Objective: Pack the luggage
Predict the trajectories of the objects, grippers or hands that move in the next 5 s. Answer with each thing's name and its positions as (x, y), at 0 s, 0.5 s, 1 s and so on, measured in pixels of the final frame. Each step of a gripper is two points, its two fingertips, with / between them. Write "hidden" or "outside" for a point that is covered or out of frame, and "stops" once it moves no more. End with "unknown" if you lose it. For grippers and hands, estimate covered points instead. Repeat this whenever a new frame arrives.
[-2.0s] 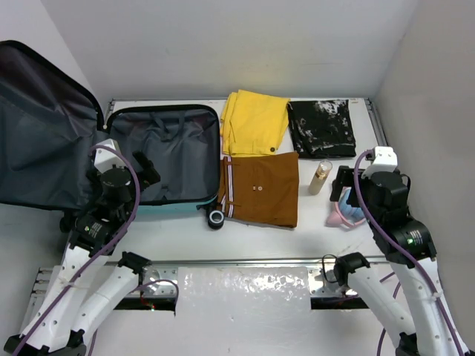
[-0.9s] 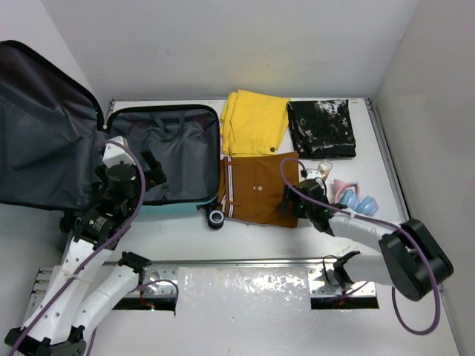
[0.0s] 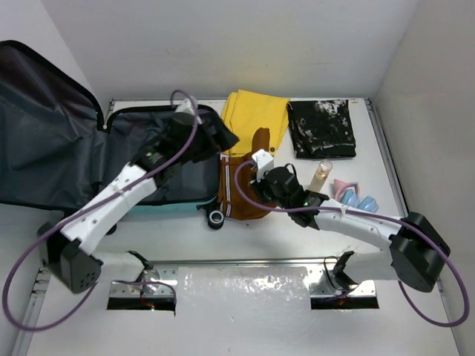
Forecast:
brown folded shorts: (247, 180) (246, 180) (244, 179) (232, 120) (172, 110) (186, 117) (175, 133) (187, 133) (189, 130) (176, 144) (166, 154)
robot's left gripper: (215, 150)/(238, 140) (242, 170)/(267, 160) (253, 177)/(256, 177) (217, 114)/(220, 114) (172, 110)/(174, 110) (185, 120)/(186, 119) (165, 133)/(166, 132) (190, 123)/(192, 123) (182, 133)/(184, 132) (134, 144)/(151, 136) (152, 128)/(172, 122)
robot's right gripper: (251, 185)/(252, 184) (248, 191)/(249, 190) (245, 195)/(251, 188) (261, 197)/(283, 176) (269, 200)/(293, 182) (268, 201)/(292, 182) (267, 203)/(290, 183) (266, 204)/(289, 185) (264, 204)/(286, 185) (262, 206)/(284, 186) (255, 202)/(277, 185)

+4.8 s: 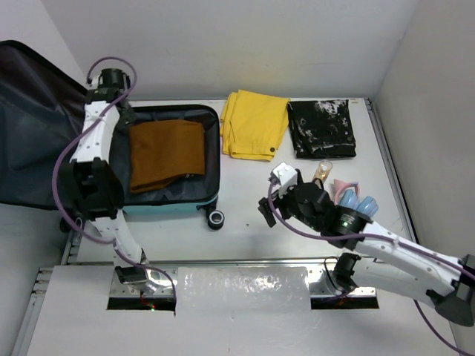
yellow folded shorts: (254, 125) (254, 125) (254, 126) (254, 127) (256, 148) (256, 173) (258, 182) (258, 182) (258, 182) (256, 183) (254, 185)
black and white patterned garment: (321, 129) (321, 129) (321, 129) (321, 129) (325, 133) (332, 140) (335, 144) stops
robot's left gripper: (105, 133)/(127, 124) (175, 156)/(187, 151) (142, 135)/(168, 122) (143, 163)/(170, 156) (146, 160)/(173, 155) (149, 172)/(176, 166) (150, 177)/(177, 172) (154, 179)/(180, 174) (157, 179)/(183, 175) (159, 179)/(185, 176) (171, 173)/(194, 169)
robot's right gripper: (258, 208)/(279, 188) (254, 170)/(278, 158) (248, 144)/(262, 127) (252, 147)/(260, 131) (258, 157)/(259, 157) (245, 192)/(255, 190) (254, 146)/(270, 135) (260, 162)/(270, 150) (265, 144)/(277, 131) (268, 160)/(276, 151) (272, 159)/(273, 158)

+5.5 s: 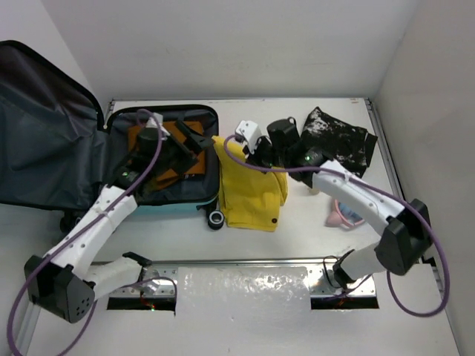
yellow folded shorts: (252, 186) (250, 186) (249, 183) (232, 127) (205, 129) (179, 137) (160, 142) stops
black and white patterned garment: (335, 144) (335, 144) (335, 144) (335, 144) (335, 144) (335, 144) (335, 144) (335, 144) (335, 144) (330, 143) (321, 142)
robot's left gripper: (197, 159)/(213, 141) (232, 176)/(247, 155) (248, 163)/(251, 161) (232, 100)/(234, 100) (183, 118)/(185, 117) (138, 129)/(141, 129) (97, 123)/(124, 122) (120, 129)/(143, 112) (138, 154)/(160, 142) (141, 154)/(164, 143) (186, 148)/(205, 138)
robot's right gripper: (246, 161)/(246, 160) (245, 178)/(246, 177) (246, 195)/(261, 167) (267, 180)/(291, 157) (261, 187)/(283, 164) (253, 194)/(273, 170) (252, 189)/(273, 169) (290, 128)/(317, 122) (295, 135)/(318, 130) (303, 149)/(312, 146) (294, 135)/(295, 135)

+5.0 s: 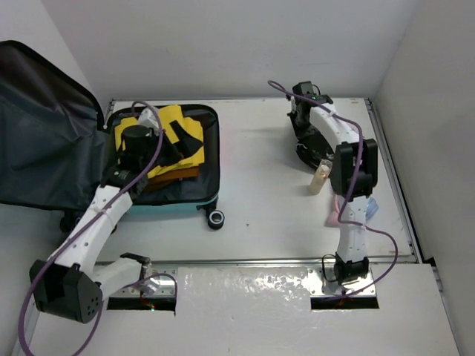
black and white patterned garment: (324, 142) (290, 135) (260, 128) (229, 121) (188, 126) (156, 135) (148, 137) (147, 136) (148, 134) (151, 134) (152, 133)
robot's left gripper: (179, 150)/(200, 142) (233, 152)/(247, 137) (249, 154)/(259, 142) (229, 118)/(232, 117) (168, 125)/(172, 124) (127, 140)/(135, 139) (84, 92)/(112, 79) (171, 131)/(196, 128) (155, 131)/(181, 131) (173, 133)/(198, 136) (165, 141)/(185, 144)
robot's right gripper: (300, 140)/(301, 140) (258, 155)/(258, 154) (254, 161)/(255, 160) (256, 161)/(277, 144) (267, 165)/(290, 148) (262, 171)/(283, 153) (254, 175)/(273, 160) (250, 173)/(270, 162) (251, 177)/(270, 165) stops

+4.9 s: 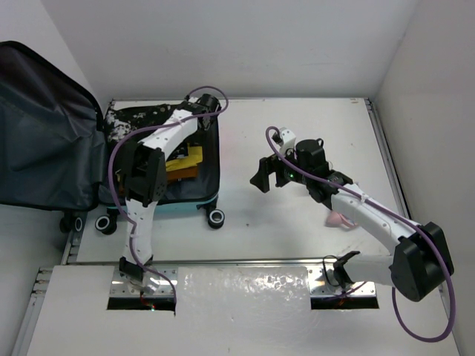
beige bottle with clear cap: hidden hidden hidden hidden hidden hidden (320, 177) (320, 177) (306, 178) (237, 156) (216, 151)
robot's left gripper: (165, 141)/(189, 145) (171, 143)/(175, 143) (180, 144)/(184, 145) (181, 147)/(204, 152) (144, 105)/(170, 96) (155, 133)/(178, 124) (139, 120)/(166, 106) (176, 162)/(205, 160) (174, 169)/(202, 170) (156, 170)/(186, 168) (157, 175)/(187, 174)
robot's right gripper: (250, 180)/(269, 169) (250, 180)/(269, 168) (250, 179)/(268, 168) (249, 180)/(268, 169) (257, 178)/(279, 168) (291, 169)/(316, 164) (305, 158)/(334, 154) (310, 175)/(332, 173) (308, 169)/(318, 169) (229, 134)/(237, 131) (202, 152)/(210, 148)

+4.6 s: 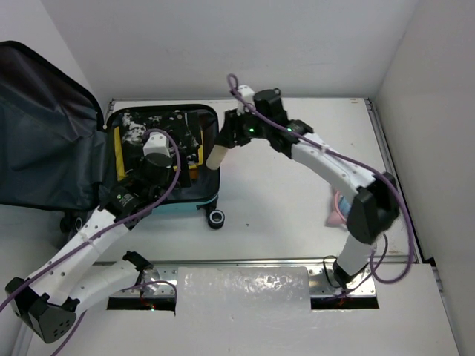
beige bottle with clear cap: (220, 151) (214, 151) (208, 151) (205, 153) stops
robot's left gripper: (156, 172)/(186, 171) (159, 175)/(189, 175) (166, 177)/(195, 178) (204, 144)/(215, 145) (204, 138)/(215, 138) (169, 158)/(193, 157) (162, 178)/(187, 179) stops
robot's right gripper: (216, 140)/(223, 137) (196, 149)/(212, 142) (210, 114)/(232, 106) (296, 153)/(296, 153) (314, 179)/(336, 177) (328, 203)/(342, 202) (326, 201)/(332, 201) (325, 187)/(334, 186) (327, 197)/(338, 196) (337, 191)/(348, 192) (337, 206)/(338, 206)

